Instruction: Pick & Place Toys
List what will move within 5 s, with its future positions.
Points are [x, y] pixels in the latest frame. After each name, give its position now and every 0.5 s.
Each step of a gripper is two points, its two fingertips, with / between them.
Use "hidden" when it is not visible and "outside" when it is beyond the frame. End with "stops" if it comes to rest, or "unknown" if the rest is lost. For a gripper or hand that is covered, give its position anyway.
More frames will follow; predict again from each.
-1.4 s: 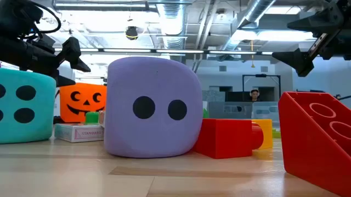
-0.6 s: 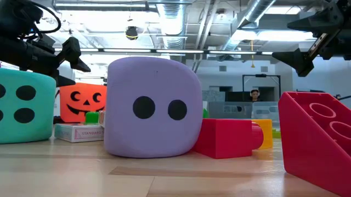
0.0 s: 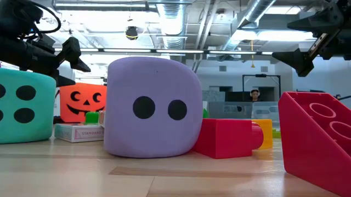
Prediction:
robot's left gripper: [77, 82]/[91, 71] [77, 82]/[91, 71] [100, 71]/[105, 48] [105, 42]/[100, 13] [105, 41]/[100, 13] [105, 42]/[101, 13] [107, 53]/[106, 25] [109, 52]/[108, 25] [109, 42]/[104, 12] stops
robot's right gripper: [286, 29]/[272, 56] [286, 29]/[272, 56] [285, 30]/[271, 55] [284, 12]/[271, 46] outside/[273, 33] [278, 16]/[271, 48] [277, 25]/[271, 56] outside/[268, 17] outside/[240, 10] [271, 55]/[279, 75] [288, 107]/[297, 113]

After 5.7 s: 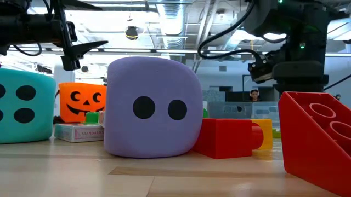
lime green flat block: [283, 134] [283, 134] [283, 134] [283, 134] hidden hidden [265, 110] [231, 73] [223, 67] [231, 74] [243, 79]
robot's left gripper: [109, 41]/[104, 11] [109, 41]/[104, 11] [109, 41]/[104, 11] [109, 41]/[104, 11] [109, 41]/[104, 11] [109, 41]/[104, 11] [109, 41]/[104, 11] [109, 42]/[104, 12] [109, 43]/[105, 13] [109, 43]/[105, 13] [109, 46]/[106, 17]
robot's right gripper: [291, 134]/[297, 131] [271, 130]/[276, 130] [266, 129]/[270, 129] [267, 129]/[270, 129] [274, 137]/[277, 135] [276, 137]/[278, 136] [257, 113]/[259, 114] [211, 60]/[217, 60] [211, 65]/[218, 65] [224, 73]/[230, 72] [240, 84]/[246, 83]

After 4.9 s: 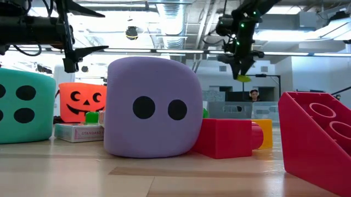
robot's left gripper: [109, 46]/[106, 17] [109, 47]/[106, 18] [109, 47]/[106, 18] [109, 46]/[106, 18] [112, 32]/[106, 2] [135, 9]/outside outside [157, 22]/outside [134, 62]/[150, 44] [117, 81]/[136, 69] [125, 98]/[146, 91]
robot's right gripper: [235, 78]/[241, 77] [249, 95]/[254, 94] [252, 97]/[263, 95] [222, 25]/[233, 36] outside outside outside outside outside outside outside

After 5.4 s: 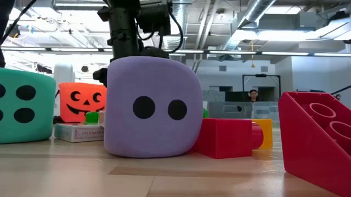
robot's left gripper: [124, 108]/[146, 104] [127, 118]/[150, 114] [125, 126]/[147, 124] [132, 125]/[138, 124] [153, 64]/[153, 64] [144, 52]/[149, 45] [153, 67]/[165, 47] [160, 68]/[172, 49] [148, 93]/[162, 82] [137, 98]/[153, 92] [139, 109]/[158, 104]

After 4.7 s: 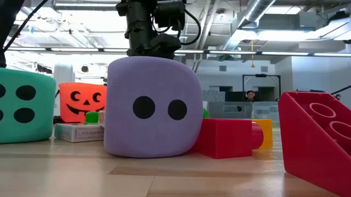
small red block: hidden hidden hidden hidden hidden [143, 34] [139, 48] hidden hidden hidden hidden
robot's left gripper: [140, 98]/[159, 91] [137, 117]/[156, 114] [138, 119]/[154, 117] [133, 131]/[143, 131] [157, 72]/[163, 66] [140, 36]/[145, 32] [140, 70]/[146, 69] [144, 85]/[152, 83] [160, 73]/[170, 59] [186, 50]/[189, 37] [153, 75]/[161, 62]

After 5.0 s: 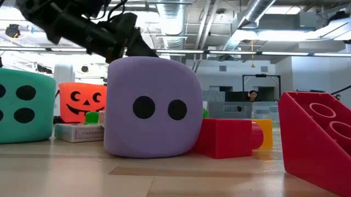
purple foam die: [153, 107] [153, 107] [153, 107] [153, 107] [153, 107] [153, 107] [153, 107] [153, 107] [158, 109] [164, 110] [171, 111]
red single-stud block: [226, 138] [226, 138] [226, 138] [226, 138] [226, 138] [226, 138] [226, 138] [226, 138] [230, 136] [234, 135] [238, 134]
yellow block: [257, 134] [257, 134] [257, 134] [257, 134] [257, 134] [257, 134] [257, 134] [257, 134] [261, 134] [265, 133] [268, 133]
robot's left gripper: [153, 75]/[161, 62] [160, 52]/[159, 29] [145, 45]/[133, 13] outside outside outside outside outside [145, 66]/[145, 66] [179, 90]/[179, 90] [189, 91]/[189, 91]

